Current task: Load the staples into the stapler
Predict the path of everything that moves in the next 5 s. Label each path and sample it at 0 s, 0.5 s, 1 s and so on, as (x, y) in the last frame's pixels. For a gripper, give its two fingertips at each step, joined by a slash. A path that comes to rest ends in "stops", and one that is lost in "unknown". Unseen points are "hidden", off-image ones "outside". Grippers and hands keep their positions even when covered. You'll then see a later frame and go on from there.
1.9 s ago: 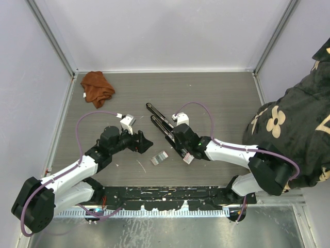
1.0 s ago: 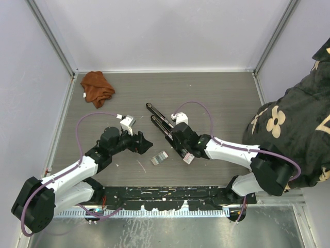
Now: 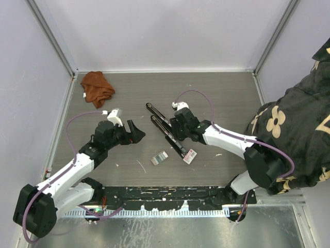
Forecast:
robot's left gripper: (132, 134)/(144, 133) (130, 139)/(143, 136) (130, 140)/(142, 137) (130, 141)/(142, 138) (130, 141)/(142, 138) (130, 141)/(142, 138) (130, 141)/(142, 138) (139, 139)/(148, 140) (148, 143)/(154, 145) (149, 146)/(155, 147) (147, 146)/(154, 148)
robot's right gripper: (174, 134)/(183, 131) (157, 152)/(163, 149) (159, 158)/(163, 156) (159, 158)/(162, 156) (163, 156)/(165, 155) (164, 156)/(166, 155) (163, 154)/(163, 153) (162, 150)/(162, 150) (159, 152)/(160, 152) (164, 154)/(165, 154) (164, 157)/(165, 157)

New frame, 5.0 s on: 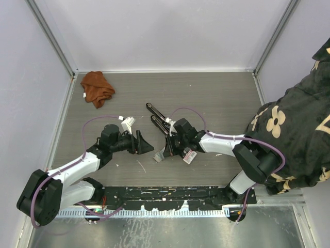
robot's right gripper: (164, 156)/(164, 156) (164, 153)/(168, 152) (159, 151)/(164, 149) (158, 152)/(162, 150) (159, 152)/(161, 151) (159, 152)/(160, 152) (161, 147)/(161, 147) (160, 148)/(163, 147) (158, 152)/(163, 150) stops

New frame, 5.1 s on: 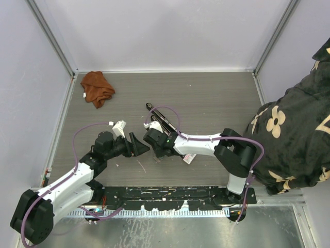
silver staple strip: hidden hidden hidden hidden hidden hidden (160, 123) (158, 124) hidden hidden (162, 145)
robot's left gripper: (141, 148)/(149, 147) (141, 148)/(149, 147) (140, 147)/(148, 146) (140, 147)/(148, 146) (140, 147)/(148, 146) (149, 138)/(156, 140) (157, 127)/(160, 131) (161, 126)/(161, 129) (161, 127)/(161, 128) (162, 132)/(162, 133) (163, 146)/(163, 147)
robot's right gripper: (158, 152)/(162, 150) (159, 152)/(161, 151) (158, 137)/(161, 136) (170, 127)/(173, 126) (172, 120)/(174, 119) (166, 116)/(168, 115) (160, 119)/(161, 118) (159, 120)/(160, 119) (158, 120)/(159, 119) (158, 123)/(163, 119) (157, 132)/(163, 127)

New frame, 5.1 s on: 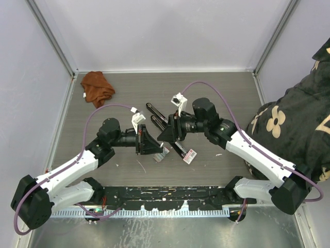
robot's left gripper: (163, 148)/(163, 150) (162, 150)/(162, 151) (162, 150)/(163, 152) (162, 150)/(163, 152) (156, 139)/(160, 149) (133, 130)/(144, 133) (134, 133)/(145, 135) stops
robot's right gripper: (158, 138)/(163, 134) (160, 143)/(163, 140) (160, 144)/(162, 142) (160, 145)/(162, 144) (164, 139)/(166, 138) (176, 130)/(178, 129) (178, 130)/(180, 128) (177, 128)/(180, 127) stops

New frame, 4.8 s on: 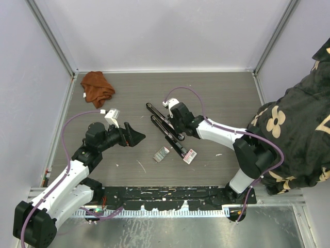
robot's right gripper: (176, 127)/(178, 126) (175, 127)/(177, 125) (174, 126)/(176, 125) (174, 126)/(176, 125) (174, 126)/(176, 125) (173, 126)/(175, 124) (175, 128)/(177, 126) (178, 135)/(182, 132) (177, 131)/(184, 128) (177, 136)/(184, 133) (171, 139)/(178, 137)

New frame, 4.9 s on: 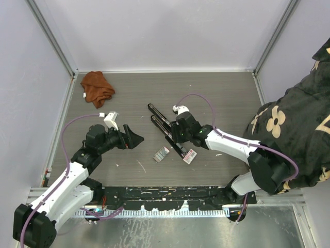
silver staple strip: (164, 152) hidden hidden hidden hidden (162, 144) (156, 130) (156, 128) stops
robot's left gripper: (132, 137)/(143, 138) (130, 143)/(141, 142) (130, 143)/(141, 142) (130, 144)/(141, 143) (129, 144)/(141, 142) (132, 141)/(142, 141) (144, 134)/(150, 134) (154, 132)/(158, 134) (156, 132)/(158, 133) stops
robot's right gripper: (173, 138)/(180, 136) (162, 152)/(167, 151) (163, 150)/(166, 149) (163, 150)/(166, 149) (164, 149)/(165, 149) (163, 140)/(164, 140) (157, 126)/(157, 126) (156, 125)/(156, 125) (155, 125)/(156, 125) (156, 126)/(156, 126) (156, 127)/(162, 127)

